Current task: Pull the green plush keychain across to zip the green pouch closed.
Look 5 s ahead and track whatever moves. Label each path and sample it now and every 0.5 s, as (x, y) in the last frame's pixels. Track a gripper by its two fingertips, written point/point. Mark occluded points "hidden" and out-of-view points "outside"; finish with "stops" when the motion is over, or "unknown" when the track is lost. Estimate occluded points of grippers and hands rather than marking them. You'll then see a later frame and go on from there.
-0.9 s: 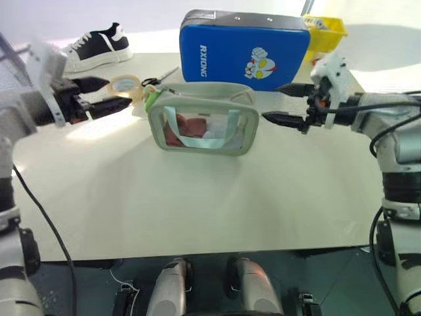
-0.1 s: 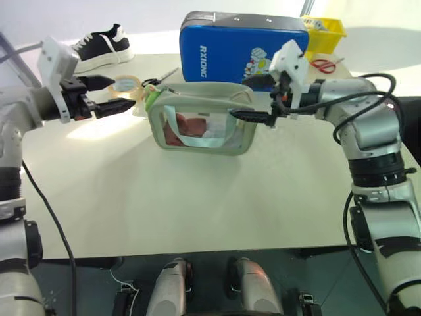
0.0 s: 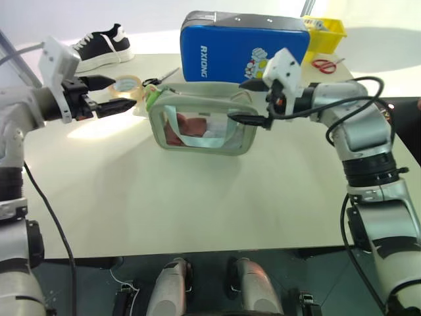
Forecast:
green zippered pouch: (202, 119) (201, 120) (199, 121) (199, 121) (199, 122) (201, 122) (205, 124) (205, 124) (205, 124) (206, 124) (209, 124)
green plush keychain: (153, 99) (151, 97) (147, 93) (156, 74) (173, 84) (179, 86) (182, 89) (182, 90) (183, 88) (191, 82) hidden
left gripper: (116, 81)/(137, 101) (131, 87)/(152, 102) (149, 96)/(151, 98) (153, 74)/(157, 80) (152, 75)/(165, 96) (153, 100)/(164, 113) (158, 117)/(163, 121) (159, 120)/(162, 122) (159, 119)/(162, 122) (161, 120)/(164, 122) (164, 121)/(168, 124)
right gripper: (238, 86)/(227, 116) (232, 106)/(228, 113) (229, 109)/(226, 115) (229, 109)/(225, 116) (228, 110)/(225, 117) (230, 112)/(227, 119) (234, 95)/(229, 117) (209, 87)/(197, 102) (193, 85)/(185, 90) (213, 93)/(211, 96) (255, 128)/(253, 131)

